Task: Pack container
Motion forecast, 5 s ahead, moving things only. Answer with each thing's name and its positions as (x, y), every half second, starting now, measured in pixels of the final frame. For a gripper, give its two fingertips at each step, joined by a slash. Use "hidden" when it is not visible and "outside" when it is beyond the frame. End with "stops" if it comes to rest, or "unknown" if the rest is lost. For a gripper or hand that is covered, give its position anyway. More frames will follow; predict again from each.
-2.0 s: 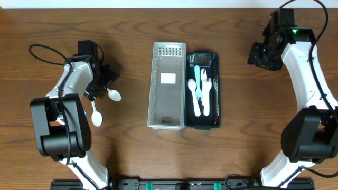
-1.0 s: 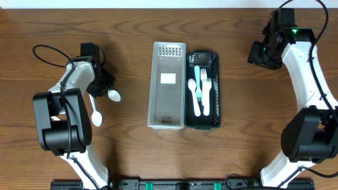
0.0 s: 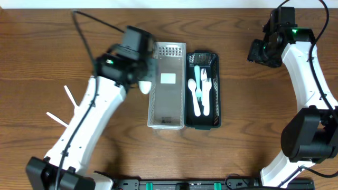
white plastic spoon: (145, 75) (161, 86) (164, 94) stops
white plastic spoon: hidden (95, 109) (95, 109) (95, 109) (95, 109) (95, 109) (95, 109) (95, 109) (99, 104) (112, 90) (124, 76)
robot's left gripper: (147, 69)/(148, 69) (160, 84)/(160, 84) (151, 81)/(163, 83) (61, 86)/(88, 75) (77, 105)/(98, 94) (84, 110)/(104, 101) (84, 111)/(104, 102) (84, 111)/(104, 102) (92, 108)/(97, 105) (95, 107)/(95, 107) (115, 71)/(115, 71)

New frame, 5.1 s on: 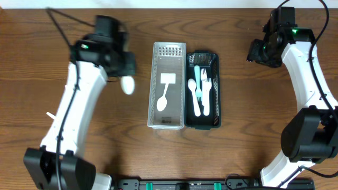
white plastic spoon: (126, 73) (153, 86) (168, 93) stops
white plastic spoon: hidden (74, 106) (74, 106) hidden (74, 106) (75, 105) (77, 104) (86, 99) (125, 77) (164, 87) (166, 88)
robot's left gripper: (129, 68)/(129, 68) (160, 84)/(162, 84) (143, 75)/(161, 80) (46, 80)/(72, 67) (61, 105)/(81, 92) (70, 110)/(89, 98) (78, 106)/(81, 103) (84, 106)/(85, 106) (139, 71)/(139, 71) (161, 85)/(163, 86) (142, 73)/(159, 77)

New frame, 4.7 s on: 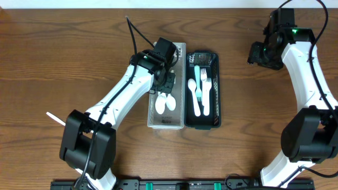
white plastic spoon: (67, 126) (67, 126) (67, 126) (67, 126) (67, 125) (74, 121) (107, 108) (141, 95) (162, 89) (164, 91) (166, 94)
robot's left gripper: (157, 83)/(168, 86) (95, 69)/(118, 66) (38, 121)/(53, 98) (60, 133)/(75, 113) (64, 129)/(74, 116) (69, 124)/(71, 121) (75, 119)/(76, 118) (134, 75)/(135, 75) (164, 87)/(166, 88) (144, 67)/(169, 73) (82, 52)/(109, 47)
robot's right gripper: (250, 60)/(265, 64) (251, 60)/(266, 64) (251, 60)/(266, 64) (251, 60)/(267, 64) (251, 60)/(267, 64) (251, 60)/(267, 64) (251, 60)/(267, 64) (251, 60)/(267, 64) (251, 60)/(267, 64) (247, 44)/(272, 50) (250, 27)/(277, 29)

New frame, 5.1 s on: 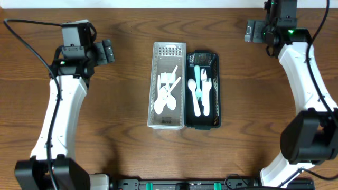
robot's left gripper: (78, 52)/(106, 48) (69, 65)/(100, 61) (69, 99)/(101, 94) (77, 113)/(107, 109) (84, 135)/(112, 131) (84, 137)/(112, 134) (84, 137)/(112, 134) (84, 137)/(112, 134) (84, 137)/(112, 134) (82, 111)/(112, 110) (89, 105)/(118, 108)
robot's right gripper: (251, 30)/(279, 31) (261, 59)/(292, 62) (261, 97)/(294, 101) (259, 112)/(291, 115) (261, 117)/(294, 119) (245, 108)/(274, 106) (241, 108)/(270, 103) stops

